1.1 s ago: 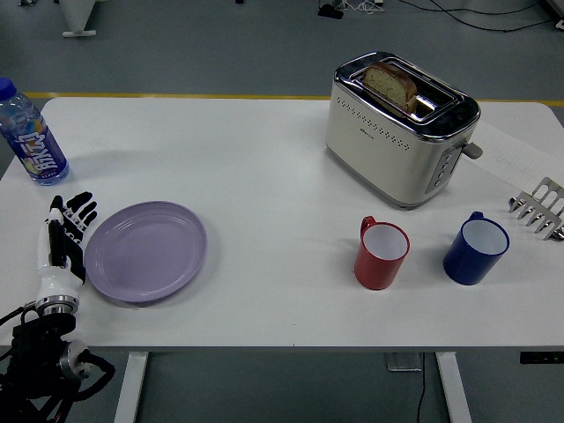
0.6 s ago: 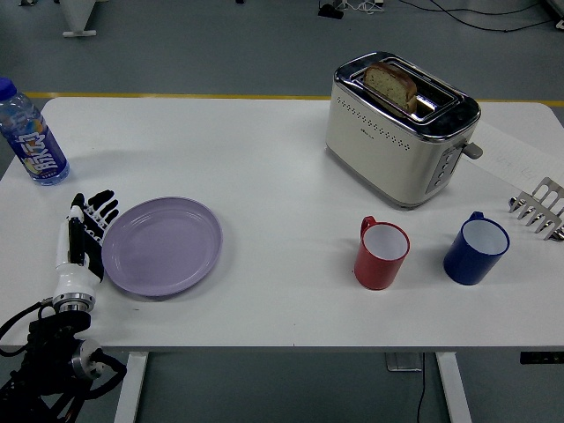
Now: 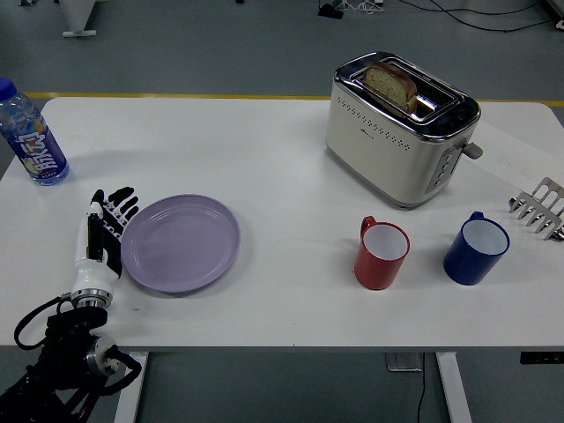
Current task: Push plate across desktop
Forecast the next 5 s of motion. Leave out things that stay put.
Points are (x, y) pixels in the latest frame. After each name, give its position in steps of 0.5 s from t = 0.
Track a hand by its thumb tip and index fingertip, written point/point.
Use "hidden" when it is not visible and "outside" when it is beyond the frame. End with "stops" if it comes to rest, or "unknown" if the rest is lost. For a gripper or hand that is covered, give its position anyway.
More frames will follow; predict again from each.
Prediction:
purple plate: (181, 243) (198, 244) (221, 248) (247, 252) (270, 253) (282, 256) (288, 257) stops
black and white robot hand: (100, 191)/(132, 189) (119, 192)/(151, 190) (145, 191)/(177, 190) (175, 189)/(207, 191) (201, 190)/(233, 193) (214, 192)/(246, 196) (219, 189)/(252, 193) (200, 167)/(235, 169) (107, 145)/(141, 146) (27, 159)/(44, 157) outside

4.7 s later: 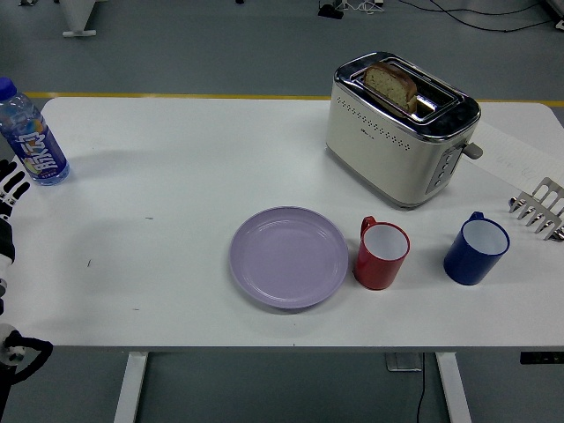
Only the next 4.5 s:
black and white robot hand: (0, 166)/(6, 162) outside outside (8, 173)/(44, 173) (0, 180)/(30, 176) outside outside outside outside outside

